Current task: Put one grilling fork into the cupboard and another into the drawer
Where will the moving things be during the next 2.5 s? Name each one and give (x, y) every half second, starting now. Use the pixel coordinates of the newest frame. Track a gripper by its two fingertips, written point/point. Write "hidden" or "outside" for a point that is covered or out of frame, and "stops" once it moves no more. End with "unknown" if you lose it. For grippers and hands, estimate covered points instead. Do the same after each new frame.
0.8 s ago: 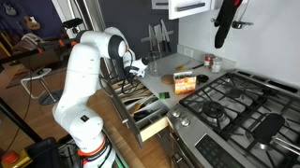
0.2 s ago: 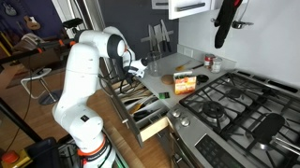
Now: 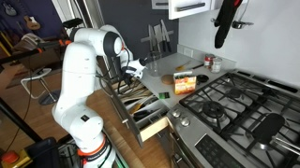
gripper: (127, 84)/(123, 76) (123, 85)/(118, 78) (122, 83)/(117, 76) (123, 84)/(118, 77) (122, 83)/(116, 79) (119, 75)/(112, 74)

